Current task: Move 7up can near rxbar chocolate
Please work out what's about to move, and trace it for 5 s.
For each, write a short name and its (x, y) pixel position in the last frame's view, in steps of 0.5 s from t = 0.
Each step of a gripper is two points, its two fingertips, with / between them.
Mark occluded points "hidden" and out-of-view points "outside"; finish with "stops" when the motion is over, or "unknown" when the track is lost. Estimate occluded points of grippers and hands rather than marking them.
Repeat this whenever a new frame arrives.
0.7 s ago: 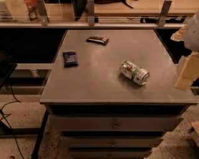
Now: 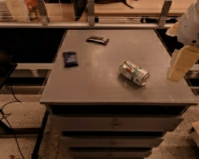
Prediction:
7up can: (134, 73) (134, 73) (134, 73) (134, 73) (134, 73) (134, 73) (135, 72) (134, 70) (133, 69) stops
robot gripper: (172, 83)/(170, 71) (159, 77)/(159, 64) (149, 76)/(150, 63) (141, 79)/(144, 64) (133, 81)/(137, 65) (132, 83)/(136, 66) (132, 83)/(136, 67) (133, 81)/(136, 67) (133, 78)/(136, 67) stops

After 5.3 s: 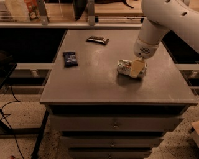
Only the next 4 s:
7up can: (132, 69) (131, 64) (127, 57) (121, 51) (117, 47) (114, 45) (110, 43) (108, 43) (108, 45)
robot gripper: (133, 77)/(136, 67) (131, 72)/(134, 63) (127, 65)/(130, 56) (122, 58)/(125, 49) (118, 54)/(121, 46) (115, 52)/(117, 44) (111, 50)/(114, 42) (108, 51)/(111, 42) (106, 56)/(110, 43)

